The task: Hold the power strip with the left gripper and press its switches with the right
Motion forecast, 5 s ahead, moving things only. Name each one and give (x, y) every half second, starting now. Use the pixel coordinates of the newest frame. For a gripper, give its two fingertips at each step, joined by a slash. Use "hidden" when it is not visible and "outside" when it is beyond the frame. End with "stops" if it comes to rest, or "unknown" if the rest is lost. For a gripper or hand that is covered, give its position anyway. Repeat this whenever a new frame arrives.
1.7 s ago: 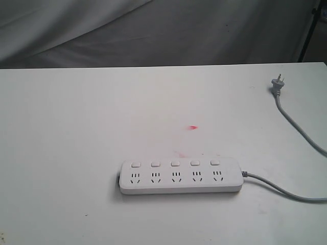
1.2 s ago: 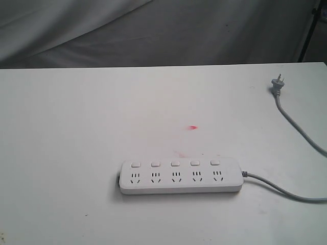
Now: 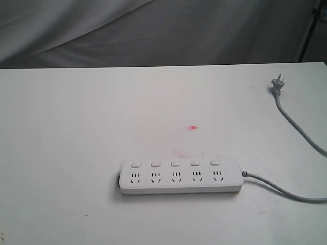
left gripper: outside outside outside outside outside outside outside outside outside (8, 185)/(0, 143) (39, 181)/(34, 139)

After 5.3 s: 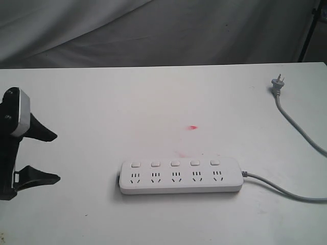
left gripper: (60, 178)/(57, 136) (81, 174)/(82, 137) (102, 175)/(103, 139) (116, 173)/(115, 138) (123, 179)/(121, 145) (130, 185)/(128, 153) (133, 188)/(132, 157) stops

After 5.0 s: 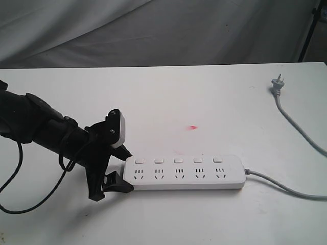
right gripper: outside outside outside outside outside outside outside outside outside (214, 52)/(211, 48) (199, 75)/(196, 71)

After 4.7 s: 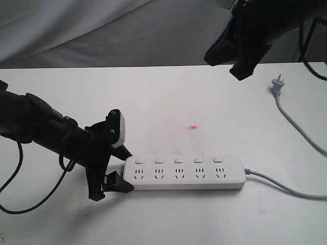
right gripper: (207, 63)/(204, 59) (193, 82)/(190, 78) (184, 90)/(181, 86) (175, 108)/(172, 104) (151, 141)/(149, 138) (140, 149)/(138, 146) (136, 152)/(133, 149) (135, 155)/(133, 152) (135, 157)/(133, 154) (135, 158)/(133, 156) (135, 160)/(133, 157)

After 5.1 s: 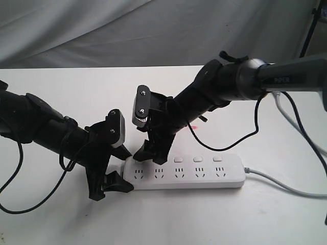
right gripper: (135, 160)/(133, 157) (136, 160)/(134, 157) (136, 161)/(133, 159) (132, 165)/(129, 163) (135, 154)/(133, 152) (148, 152)/(146, 150) (150, 156)/(147, 153) (151, 160)/(149, 157) stops

